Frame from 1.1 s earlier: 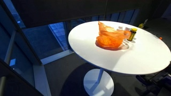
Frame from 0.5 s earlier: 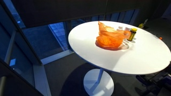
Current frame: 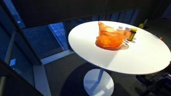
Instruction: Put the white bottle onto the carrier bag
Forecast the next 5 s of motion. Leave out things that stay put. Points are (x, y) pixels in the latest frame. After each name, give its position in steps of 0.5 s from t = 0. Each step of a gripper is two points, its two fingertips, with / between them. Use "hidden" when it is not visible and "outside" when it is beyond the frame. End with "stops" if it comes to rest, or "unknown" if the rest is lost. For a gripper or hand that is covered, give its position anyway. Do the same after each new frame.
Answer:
gripper: outside outside outside outside outside outside (144, 2)/(135, 1) (133, 9)/(124, 8) (129, 15)/(120, 15) (127, 20)/(118, 20) (125, 24)/(116, 25)

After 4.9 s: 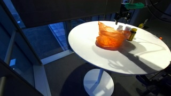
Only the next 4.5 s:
white bottle: (119, 31) (119, 31) (118, 29) (118, 22) (118, 16) (117, 22) (117, 29) (115, 34) (114, 37) (114, 37)
gripper: (125, 24)/(117, 24) (123, 26)/(117, 27) (121, 26)/(117, 27) (121, 17)/(117, 17) (122, 11)/(117, 11) (121, 17)/(116, 17) (120, 24)/(116, 25) (118, 29)/(114, 30) (118, 28)/(113, 29) (128, 16)/(121, 16)

